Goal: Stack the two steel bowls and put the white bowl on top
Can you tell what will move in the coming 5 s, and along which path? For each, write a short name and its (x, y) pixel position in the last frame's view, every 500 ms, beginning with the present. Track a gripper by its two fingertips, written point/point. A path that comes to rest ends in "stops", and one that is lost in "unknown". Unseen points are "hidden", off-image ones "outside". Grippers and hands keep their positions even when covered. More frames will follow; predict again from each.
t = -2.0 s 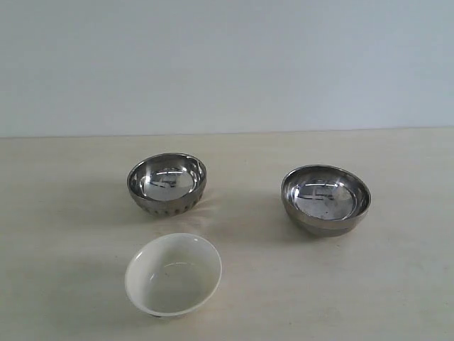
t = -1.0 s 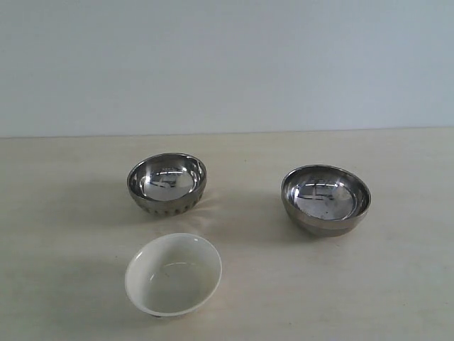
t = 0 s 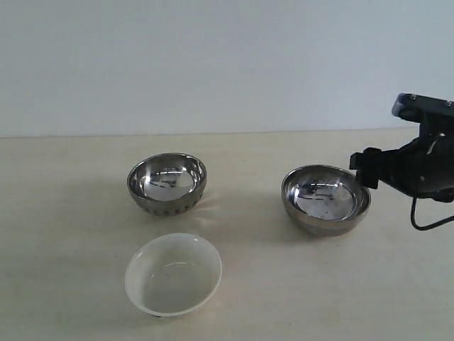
smooth steel bowl: (326, 200) (319, 193) (311, 185) (294, 194) (277, 203) (264, 211) stops
dimpled steel bowl: (167, 184) (167, 184) (167, 184) (167, 184) (167, 184) (167, 184) (167, 184) (167, 184) (162, 181) (152, 161) (214, 183)
robot's right gripper: (360, 177)/(409, 186) (356, 194)/(378, 199) (346, 181)/(347, 182) (299, 189)/(301, 189) (300, 204)/(301, 204) (287, 199)/(310, 201) (254, 115)/(285, 118) (186, 159)/(217, 156) (185, 181)/(193, 180) (188, 148)/(188, 148) (273, 154)/(274, 154)

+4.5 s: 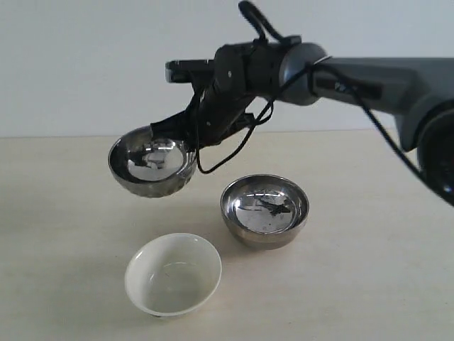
smooth steel bowl: (265, 212) (263, 213) (262, 215) (260, 217) (260, 217) (260, 217) (257, 216) stops
dimpled steel bowl: (152, 161) (214, 183) (255, 199) (260, 203) (260, 203) (259, 203) (256, 205) (256, 205) (255, 206) stops
robot's right gripper: (188, 148)/(188, 148) (273, 154)/(274, 154) (287, 176)/(288, 176) (290, 181)/(291, 181) (281, 160)/(300, 156) (293, 179)/(293, 179) (284, 154)/(284, 154) (277, 163)/(277, 163) (276, 166)/(276, 165) (278, 172)/(278, 172) (262, 147)/(273, 143)

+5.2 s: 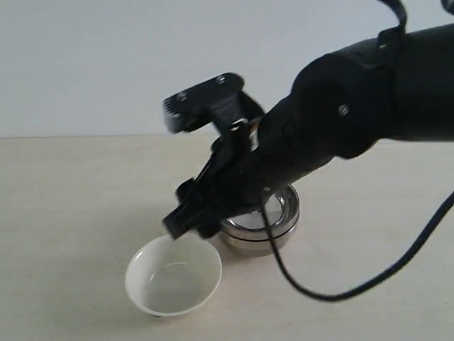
white bowl: (173, 275) (173, 275) (165, 262) (177, 213) (231, 166) (247, 186) (256, 198) (255, 201) (253, 209) stops
robot's right gripper: (192, 208)/(232, 183) (145, 339)/(173, 297) (127, 327)/(127, 326) (154, 226)/(154, 225) (222, 186)/(222, 186) (226, 209)/(226, 209) (219, 212)/(220, 212) (213, 215)/(222, 207) (215, 201)/(216, 200) (218, 221)/(218, 221) (229, 226)/(229, 226)

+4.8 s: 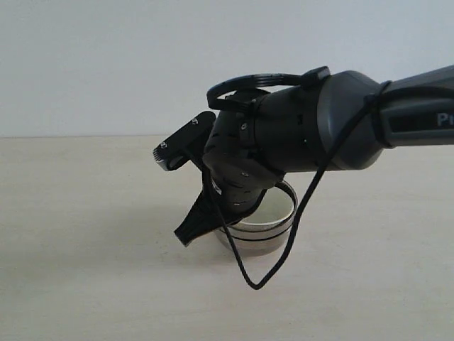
robot's right gripper: (226, 210)/(226, 210) (228, 214)/(229, 214) (219, 203)/(219, 203) (285, 76)/(285, 76) outside outside outside outside outside outside outside

